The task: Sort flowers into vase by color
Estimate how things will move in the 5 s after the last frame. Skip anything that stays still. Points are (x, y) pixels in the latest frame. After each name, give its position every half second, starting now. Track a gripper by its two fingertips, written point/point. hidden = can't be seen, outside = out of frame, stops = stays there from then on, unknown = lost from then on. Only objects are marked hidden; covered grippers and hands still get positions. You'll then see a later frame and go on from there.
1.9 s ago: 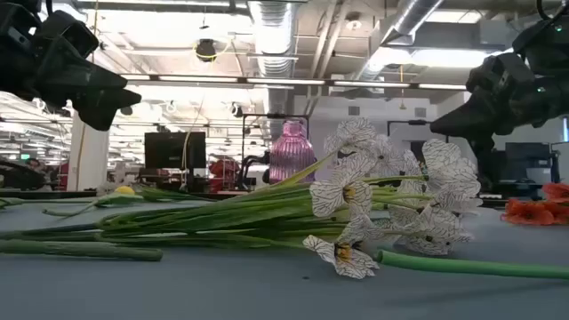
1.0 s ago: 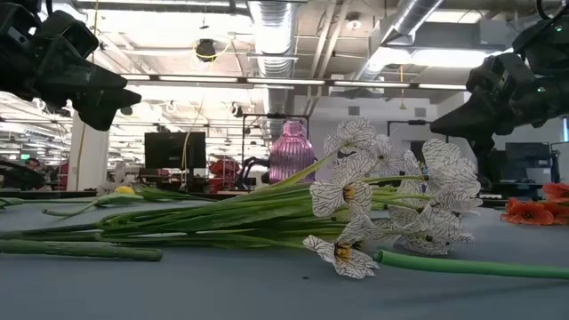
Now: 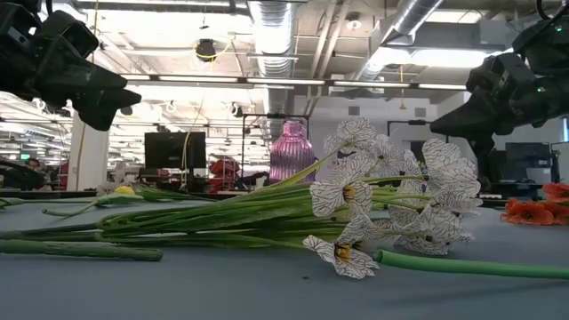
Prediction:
red flower bunch: (544, 208) (544, 208) (544, 208) (544, 208) (544, 208) (544, 208) (545, 208) (546, 208) (544, 204) (513, 145) hidden
robot's left gripper: (137, 100)/(125, 86) (137, 100)/(125, 86) (149, 115)/(148, 102) (165, 78)/(166, 62) (174, 62)/(176, 54) (171, 76)/(174, 71) (170, 77)/(174, 71) (165, 85)/(169, 79) stops
robot's right gripper: (431, 127)/(430, 130) (431, 127)/(430, 130) (428, 127)/(428, 129) (424, 67)/(423, 70) (438, 23)/(435, 27) (539, 130)/(530, 132) (555, 163)/(520, 172) (558, 197)/(525, 201) outside/(545, 221) (502, 167)/(497, 168) outside

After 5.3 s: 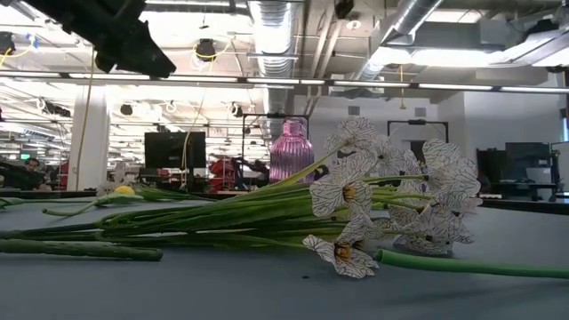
red flower bunch: hidden (292, 36) (288, 41) (285, 46) (282, 51) (277, 53) stops
red flower bunch: (78, 250) (78, 250) (78, 250) (78, 250) (78, 250) (78, 250) (78, 250) (78, 250) (78, 250) (87, 241) hidden
robot's left gripper: (170, 73)/(176, 69) (171, 73)/(177, 67) (171, 73)/(177, 67) (172, 73)/(178, 67) (172, 74)/(177, 67) (171, 76)/(173, 67) (121, 59)/(103, 33) outside outside outside outside
robot's right gripper: outside outside/(289, 2) (286, 21)/(286, 23) (282, 47)/(281, 53) (316, 45)/(311, 67) (383, 40)/(375, 69) outside/(428, 44) outside outside outside/(435, 44) outside

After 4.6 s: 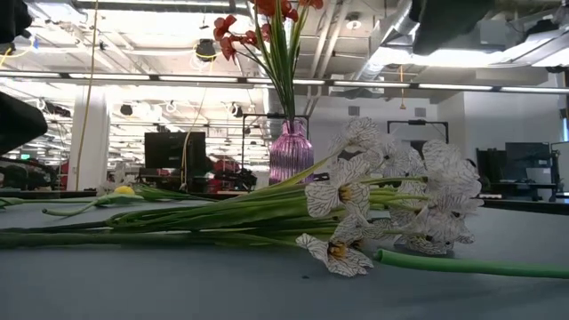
red flower bunch: (89, 239) hidden hidden hidden (213, 8) hidden hidden hidden hidden hidden hidden
robot's right gripper: outside/(425, 46) outside outside outside outside/(244, 6) outside/(243, 13) outside outside outside outside outside

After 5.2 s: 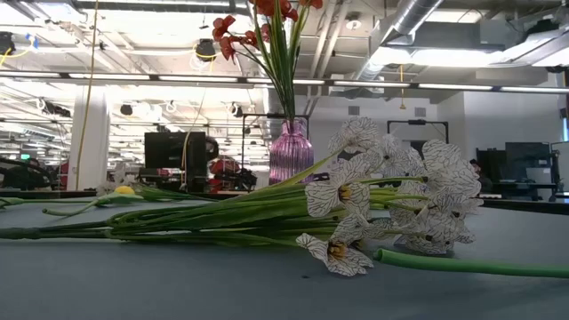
robot's right gripper: outside outside outside outside outside outside outside outside outside (348, 17)/(348, 19) (315, 55)/(315, 57)

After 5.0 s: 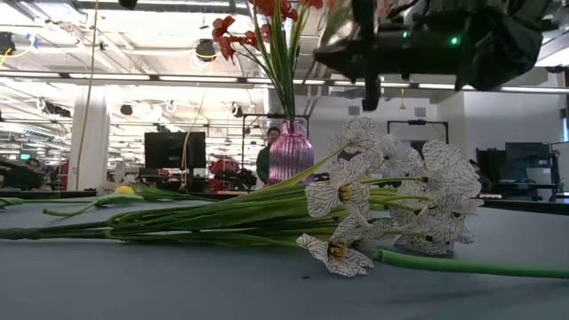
red flower bunch: (338, 30) (331, 37) (331, 39) (318, 44) (319, 47) (313, 49) (308, 52) stops
yellow tulip: (471, 266) (471, 266) (471, 266) (471, 266) (471, 266) (471, 266) (471, 266) (471, 266) (471, 266) (475, 267) (496, 275)
robot's right gripper: (315, 55)/(315, 57) (313, 69)/(313, 71) (313, 73)/(313, 75) (303, 76)/(304, 77) (301, 82)/(305, 87) (293, 74)/(301, 85) (311, 81)/(317, 95) (381, 70)/(373, 96) (542, 45)/(498, 88) outside outside

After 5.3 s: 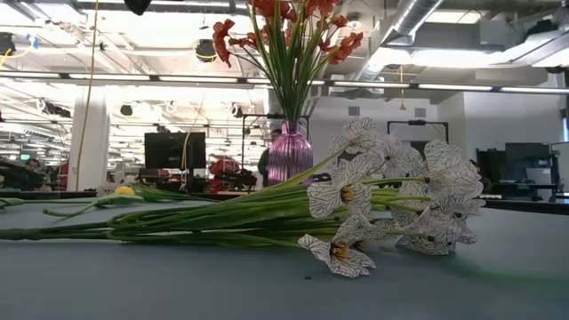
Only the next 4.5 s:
yellow tulip: (509, 279) (496, 166) (450, 64) (400, 40) (381, 29) (391, 20) (369, 18) (361, 21) (386, 10) hidden
white flower bunch: (316, 208) (286, 207) (269, 208) stops
robot's right gripper: outside (498, 121)/(498, 121) (449, 75)/(449, 75) (348, 26)/(348, 26) (362, 34)/(362, 34) (353, 11)/(353, 11) outside outside outside outside

